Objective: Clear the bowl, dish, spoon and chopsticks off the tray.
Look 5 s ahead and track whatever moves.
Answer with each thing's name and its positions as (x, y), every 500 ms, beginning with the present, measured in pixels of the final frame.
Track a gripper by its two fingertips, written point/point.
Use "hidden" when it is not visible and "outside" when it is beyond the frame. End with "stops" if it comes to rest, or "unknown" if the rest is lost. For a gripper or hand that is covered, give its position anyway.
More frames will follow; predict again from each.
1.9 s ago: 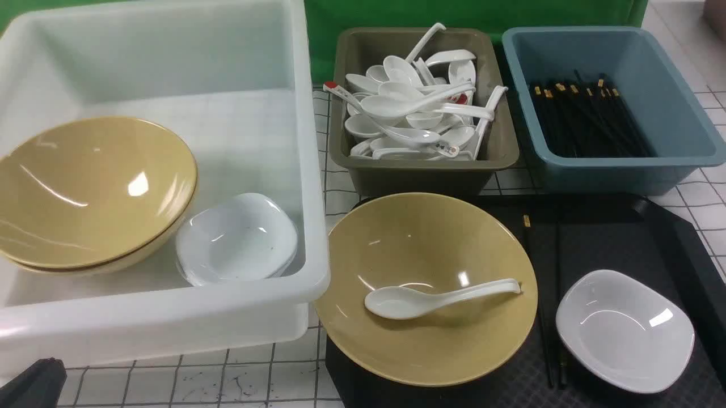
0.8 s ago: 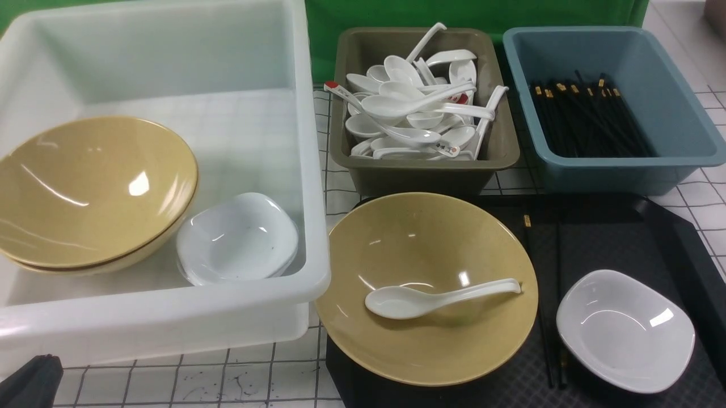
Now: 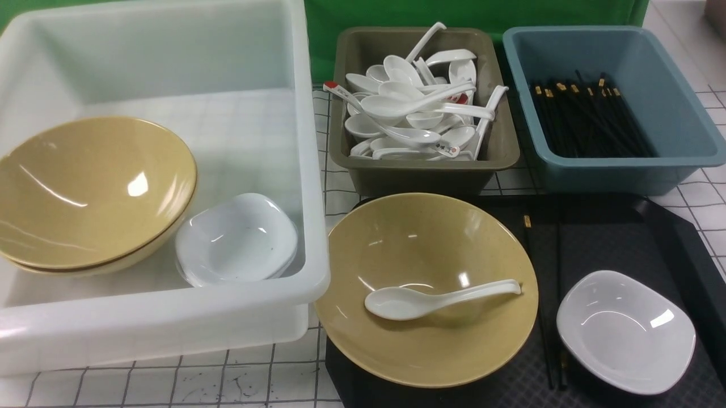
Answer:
white soup spoon: (438, 298) (438, 298) (438, 298) (438, 298) (460, 236) (448, 115) (405, 136) stops
large tan bowl: (425, 289) (425, 289) (425, 289) (425, 289) (425, 289) (425, 289) (425, 289) (425, 289) (479, 314) (480, 213) (128, 109)
robot's left gripper: outside outside (390, 247)/(395, 251) (454, 266)/(474, 308) (465, 259)/(469, 265) (476, 37)/(486, 45) (401, 98)/(443, 129) (359, 195)/(396, 226) (418, 261)/(425, 267) (416, 142)/(417, 142) (48, 101)/(49, 101)
robot's right gripper: outside outside outside (725, 372)/outside (715, 364)/(719, 361) (713, 359)/(717, 357) (713, 354)/(717, 352) (709, 351)/(714, 348) stops

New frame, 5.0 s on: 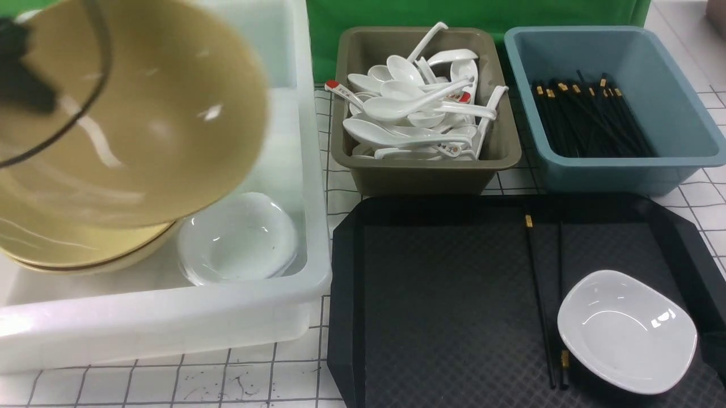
large tan bowl: (128, 109) (62, 159) (66, 175) (88, 182) stops
small white dish: (626, 331) (626, 331) (626, 331) (626, 331) (620, 329) (614, 256) (508, 212) (335, 219) (230, 227) (230, 237) (230, 241)
robot's left gripper: (48, 101)/(49, 101) outside outside/(2, 150) outside/(3, 20) (30, 235)/(31, 235) outside outside outside outside outside outside
robot's right gripper: (709, 350)/(713, 347) (710, 341)/(715, 339) (703, 350)/(711, 347) (674, 327)/(721, 321) (636, 317)/(680, 310) (677, 273)/(685, 271) (420, 121)/(427, 119) (280, 170)/(287, 167) (249, 191)/(278, 175) (475, 123)/(520, 106) (555, 303)/(591, 296)

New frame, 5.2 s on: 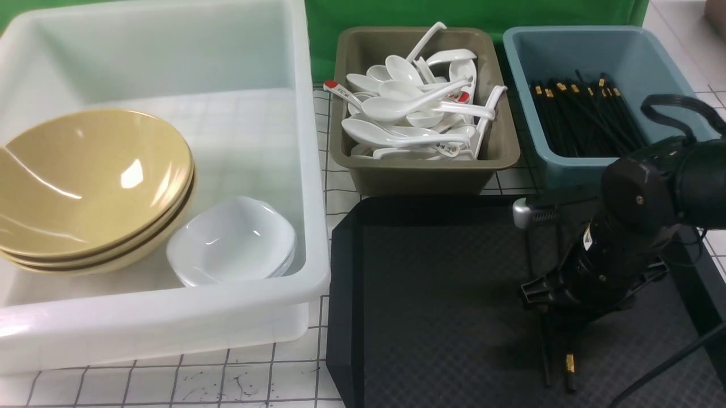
black chopstick with gold band: (535, 296) (499, 305) (485, 320) (471, 335) (468, 338) (468, 338) (468, 338) (482, 325) (516, 295) (543, 202) (568, 116)
black chopstick with gold band: (564, 301) (584, 323) (588, 231) (591, 139) (592, 120) stops
robot's right gripper: (554, 321)/(584, 315) (592, 340)/(598, 338) (616, 106)/(624, 104) (569, 124)/(593, 118) (404, 267)/(418, 244) (388, 284)/(402, 263) (428, 280)/(439, 255) (416, 323)/(423, 305) (455, 267)/(458, 262) outside (619, 2)/outside

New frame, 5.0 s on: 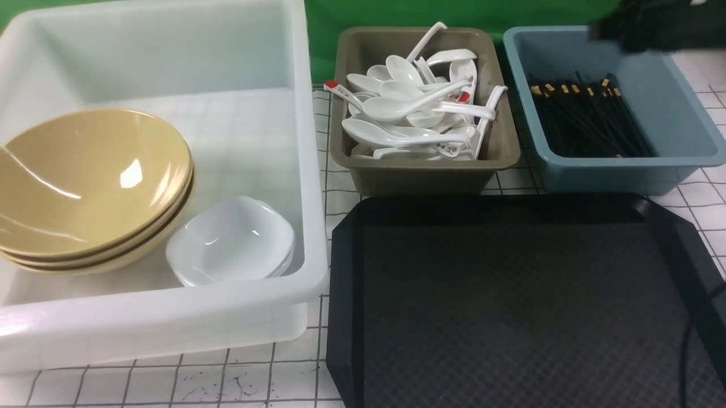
robot's left gripper: outside outside outside outside outside outside (31, 350)/(32, 350) (53, 368)/(54, 368) stops
robot's right gripper: (608, 18)/(630, 15) outside outside outside outside outside outside stops

